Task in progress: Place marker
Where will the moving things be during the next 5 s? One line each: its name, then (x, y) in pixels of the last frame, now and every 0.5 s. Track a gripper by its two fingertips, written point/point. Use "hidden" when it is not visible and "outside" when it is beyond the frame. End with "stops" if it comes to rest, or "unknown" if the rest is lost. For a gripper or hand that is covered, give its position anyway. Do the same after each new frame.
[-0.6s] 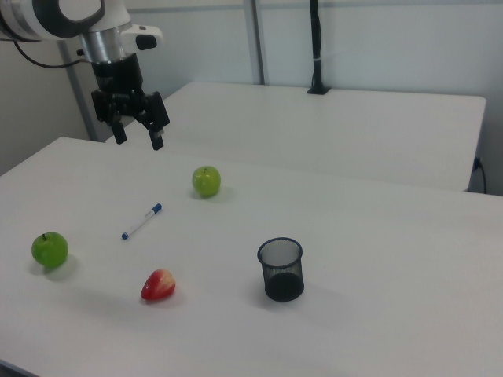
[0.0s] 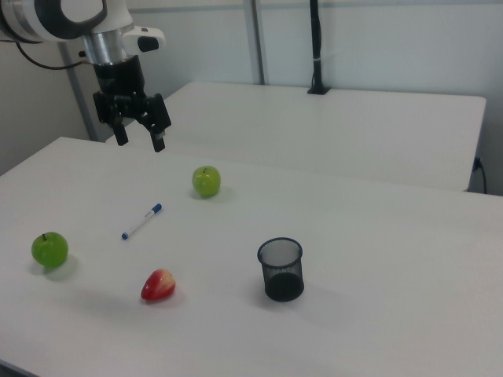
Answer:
white marker with blue cap: (142, 221) (142, 221) (142, 221) (142, 221) (142, 221) (142, 221) (142, 221) (142, 222) (143, 216) (148, 197) (153, 178)
black two-finger gripper: (123, 144)/(160, 150) (121, 143)/(156, 149) (120, 142)/(152, 149) (123, 157)/(153, 163) (130, 182)/(158, 188) (138, 201)/(161, 206) (149, 209)/(162, 212) (152, 210)/(160, 212) (157, 204)/(161, 206) (163, 185)/(168, 187) (169, 167)/(174, 168)

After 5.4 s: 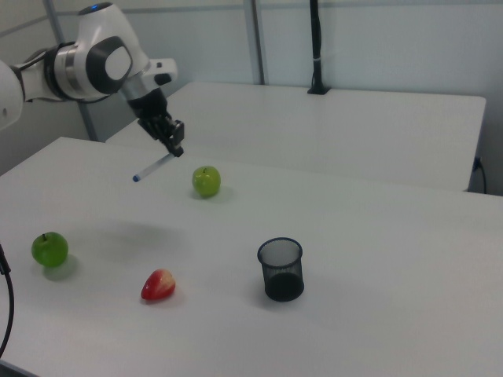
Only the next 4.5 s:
white marker with blue cap: (157, 165) (204, 184) (251, 204) (284, 217) (295, 225) (291, 233) (285, 252) (283, 258) stops
black two-finger gripper: (174, 153)/(179, 155) (220, 171)/(227, 173) (267, 189)/(274, 191) (300, 201)/(306, 203) (308, 207)/(315, 209) (305, 215)/(311, 218) (293, 207)/(316, 217) (254, 192)/(284, 202) (207, 175)/(239, 183) (159, 158)/(194, 164)

